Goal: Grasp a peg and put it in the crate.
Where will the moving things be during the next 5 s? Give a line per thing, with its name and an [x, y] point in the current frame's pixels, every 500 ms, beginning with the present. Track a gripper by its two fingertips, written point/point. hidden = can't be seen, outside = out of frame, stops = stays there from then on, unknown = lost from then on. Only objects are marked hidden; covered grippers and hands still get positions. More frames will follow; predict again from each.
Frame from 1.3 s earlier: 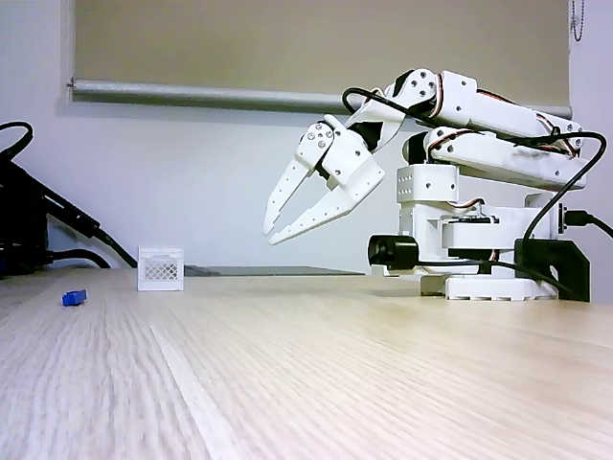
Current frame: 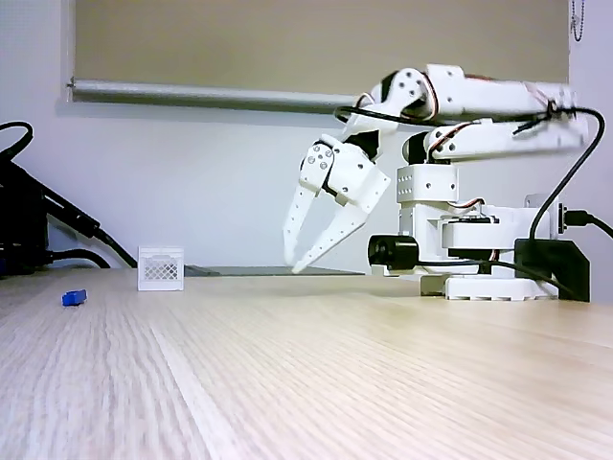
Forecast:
blue peg: [74, 298] [74, 298] [74, 298] [74, 298] [70, 298] [75, 297] [82, 264] [111, 222] [148, 203] [157, 233] [155, 254]
gripper: [288, 268]/[287, 268] [235, 247]/[235, 246] [150, 271]/[150, 271] [81, 258]/[53, 248] [78, 302]/[37, 293] [90, 301]/[82, 300] [84, 286]/[77, 283] [120, 202]/[117, 199] [148, 205]/[145, 204] [159, 236]/[156, 236] [158, 239]/[145, 237]

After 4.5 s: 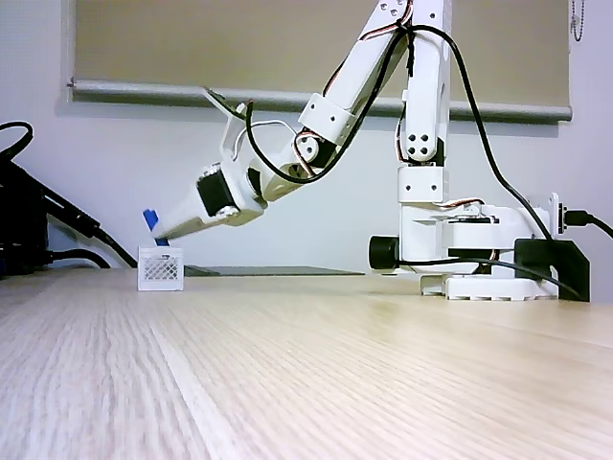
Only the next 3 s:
blue peg: [157, 233] [155, 254] [154, 263] stops
gripper: [159, 236]/[156, 236] [158, 239]/[145, 237] [139, 171]/[139, 171] [182, 166]/[182, 166] [249, 231]/[249, 231] [254, 235]/[254, 235] [254, 235]/[254, 235]

